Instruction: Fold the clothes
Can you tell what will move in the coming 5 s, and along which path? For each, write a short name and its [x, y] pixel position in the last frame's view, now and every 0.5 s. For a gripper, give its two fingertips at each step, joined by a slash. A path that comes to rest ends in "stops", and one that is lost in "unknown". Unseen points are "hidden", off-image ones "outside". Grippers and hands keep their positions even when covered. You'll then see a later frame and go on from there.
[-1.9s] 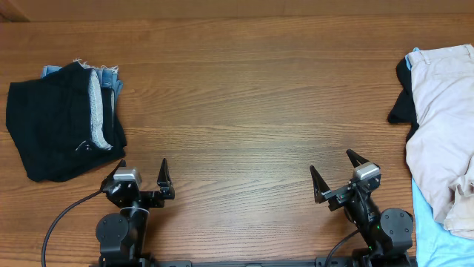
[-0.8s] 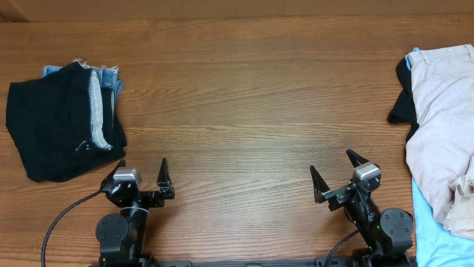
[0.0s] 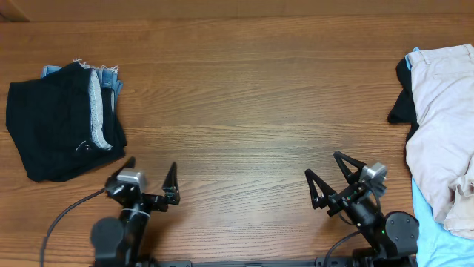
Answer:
beige shorts: [450, 139] [450, 139] [450, 139] [450, 139] [450, 139] [450, 139] [441, 135] [397, 118] [357, 120] [318, 122] [286, 124]
robot's left gripper: [134, 159]/[173, 163] [108, 137]/[153, 134] [121, 90]/[163, 88] [129, 92]/[169, 89] [131, 90]/[167, 87] [130, 87]/[166, 84] [131, 84]/[164, 81] [130, 81]/[164, 78] stops
robot's right gripper: [306, 173]/[333, 155] [307, 129]/[336, 123] [326, 88]/[358, 100] [472, 85]/outside [425, 93]/[440, 114] [432, 101]/[440, 112] [440, 86]/[440, 86] [333, 58]/[334, 58] [289, 75]/[314, 75] [340, 100]/[368, 110] [302, 117]/[319, 117]

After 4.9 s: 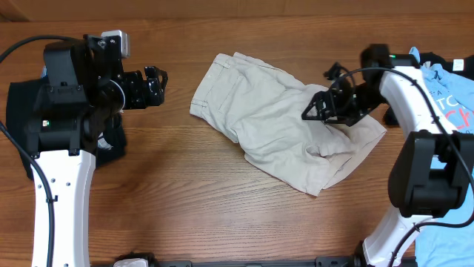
beige shorts: [286, 124] [284, 125] [282, 127] [281, 128] [278, 128] [275, 133] [268, 139] [263, 145] [261, 148] [251, 137] [227, 120]
robot's left gripper: [130, 79]/[167, 76] [132, 78]/[165, 77] [129, 74]/[163, 73] [128, 75]/[163, 74] [128, 74]/[163, 74] [121, 71]/[157, 71] [118, 71]/[155, 71] [136, 111]/[167, 107] [198, 102]/[204, 102] [209, 102]/[209, 102] [151, 87]/[151, 87]
robot's right gripper: [303, 117]/[323, 120] [292, 134]/[293, 134] [229, 193]/[230, 184] [276, 84]/[302, 82] [253, 113]/[254, 113] [214, 168]/[216, 164] [216, 186]/[219, 176] [257, 120]/[279, 115] [288, 102]/[310, 106] [287, 101]/[309, 106] [299, 94]/[315, 97]

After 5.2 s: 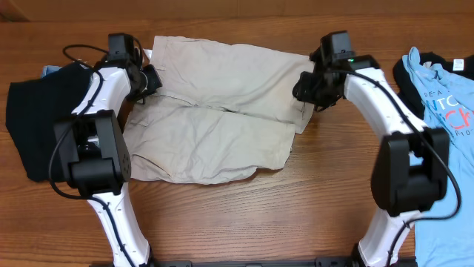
beige shorts: [214, 111] [216, 112] [218, 112] [233, 117] [233, 117] [232, 116] [229, 108] [224, 100] stops
robot's left gripper: [152, 87]/[152, 87] [156, 88]/[157, 87] [155, 89]/[156, 88] [160, 89]/[163, 88] [163, 69]/[174, 68] [179, 97]/[191, 98] [173, 96]/[184, 97] [158, 91]/[170, 89] stops
robot's right gripper: [294, 97]/[304, 99] [294, 117]/[305, 121] [314, 122]/[314, 122] [338, 120]/[344, 123] [327, 126]/[344, 134] [298, 143]/[307, 147] [323, 93]/[323, 93] [315, 116]/[330, 126] [262, 140]/[279, 147] [266, 141]/[284, 147] [277, 144]/[277, 144]

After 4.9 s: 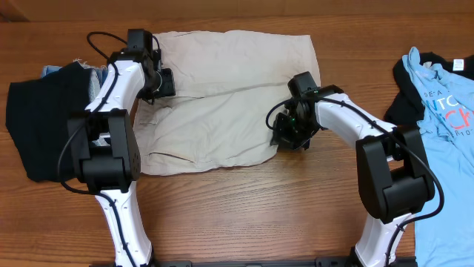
beige shorts: [221, 99] [224, 98] [227, 96] [228, 96] [228, 96] [235, 94] [236, 93] [235, 93] [234, 93] stops
robot's right gripper: [273, 144]/[275, 145] [301, 117]/[301, 117] [326, 111]/[345, 116] [299, 127]/[313, 136] [304, 131]/[304, 131] [331, 123]/[333, 123] [323, 116]/[334, 120] [313, 130]/[327, 140] [312, 131]/[312, 131] [283, 118]/[283, 118] [266, 123]/[266, 123]

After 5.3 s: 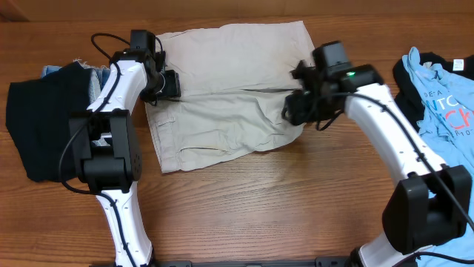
robot's left gripper: [160, 95]/[177, 91] [160, 94]/[177, 91] [160, 95]/[177, 91] [159, 94]/[178, 91] [156, 95]/[174, 92] [137, 50]/[159, 47] [171, 57]/[187, 56] [180, 54]/[197, 56] [167, 84]/[187, 86] [187, 146]/[204, 146] [187, 170]/[203, 170]
robot's right gripper: [285, 116]/[303, 114] [314, 93]/[333, 101] [301, 101]/[301, 101] [312, 49]/[313, 49] [333, 93]/[353, 105] [287, 119]/[300, 128] [332, 104]/[334, 104] [306, 119]/[322, 128] [278, 124]/[292, 137] [285, 116]/[291, 121] [297, 113]/[297, 113]

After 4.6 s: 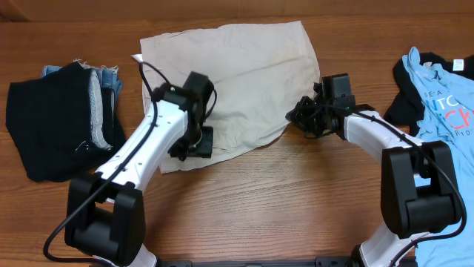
beige shorts: [230, 92] [233, 92] [236, 92] [238, 93] [239, 93] [242, 91] [252, 95] [252, 95] [251, 105] [247, 116] [243, 119]
robot's left gripper: [187, 155]/[205, 155] [187, 171]/[203, 171] [190, 178]/[190, 178] [189, 179]/[189, 179] [189, 179]/[189, 179] [177, 185]/[177, 185] [192, 168]/[195, 167] [197, 157]/[209, 157] [190, 175]/[191, 175] [170, 174]/[170, 174] [150, 147]/[152, 147]
robot's right gripper: [288, 117]/[289, 118] [300, 106]/[300, 106] [307, 112]/[322, 116] [316, 132]/[328, 143] [313, 128]/[313, 128] [351, 115]/[352, 115] [348, 114]/[370, 124] [348, 112]/[369, 123] [342, 111]/[360, 123] [343, 150]/[344, 150] [347, 125]/[347, 125]

